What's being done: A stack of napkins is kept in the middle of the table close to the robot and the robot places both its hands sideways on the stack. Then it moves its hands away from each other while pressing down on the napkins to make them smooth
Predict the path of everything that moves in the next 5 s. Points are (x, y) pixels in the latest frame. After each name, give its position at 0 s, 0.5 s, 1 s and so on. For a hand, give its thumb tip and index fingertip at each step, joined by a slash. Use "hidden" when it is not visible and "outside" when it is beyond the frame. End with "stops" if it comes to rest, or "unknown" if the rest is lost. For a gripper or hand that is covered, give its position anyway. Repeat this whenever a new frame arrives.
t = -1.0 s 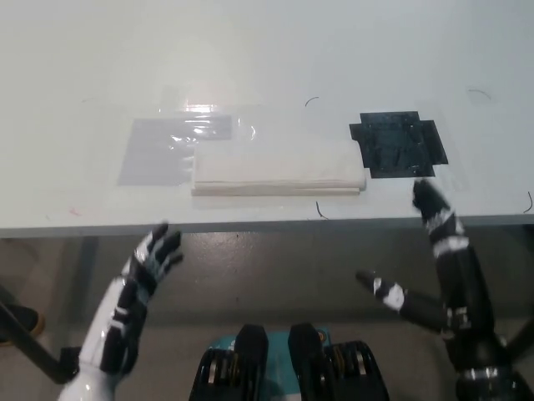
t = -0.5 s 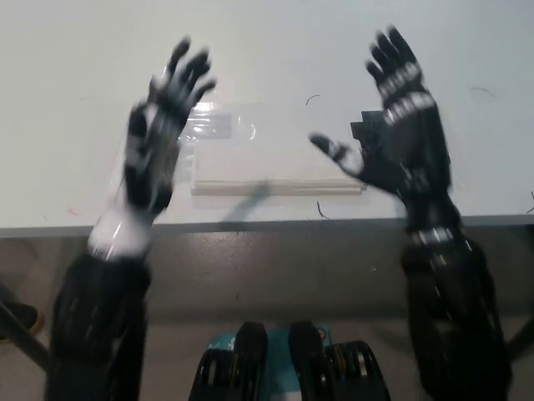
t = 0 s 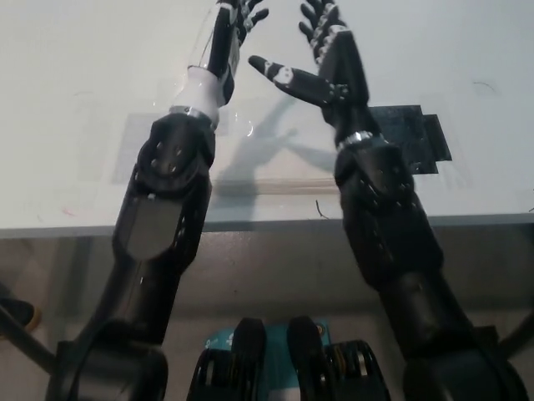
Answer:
stack of white napkins: (278, 167) (278, 167) (278, 167) (278, 167) (278, 167) (278, 167) (279, 164) (284, 158) stops
left robot hand: (225, 4)/(249, 0) (239, 1)/(251, 8) (253, 29)/(263, 41) (231, 63)/(249, 79) (224, 72)/(244, 87) (224, 74)/(244, 89) (210, 78)/(231, 92) (160, 82)/(183, 95) (113, 85)/(140, 93) (105, 102)/(133, 103) (112, 166)/(141, 151)
right robot hand: (250, 59)/(321, 0) (247, 75)/(306, 20) (258, 88)/(312, 56) (268, 85)/(311, 70) (266, 96)/(304, 85) (273, 113)/(310, 98) (295, 114)/(334, 95) (327, 108)/(366, 92) (364, 108)/(404, 94) (397, 105)/(447, 73) (412, 172)/(475, 116)

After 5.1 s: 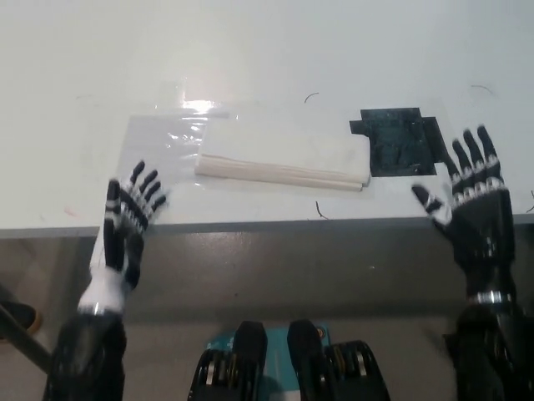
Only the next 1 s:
left robot hand: (113, 180)/(143, 162) (127, 306)/(163, 242) (139, 335)/(172, 276)
right robot hand: (414, 187)/(481, 127) (376, 278)/(447, 188) (357, 314)/(419, 219)

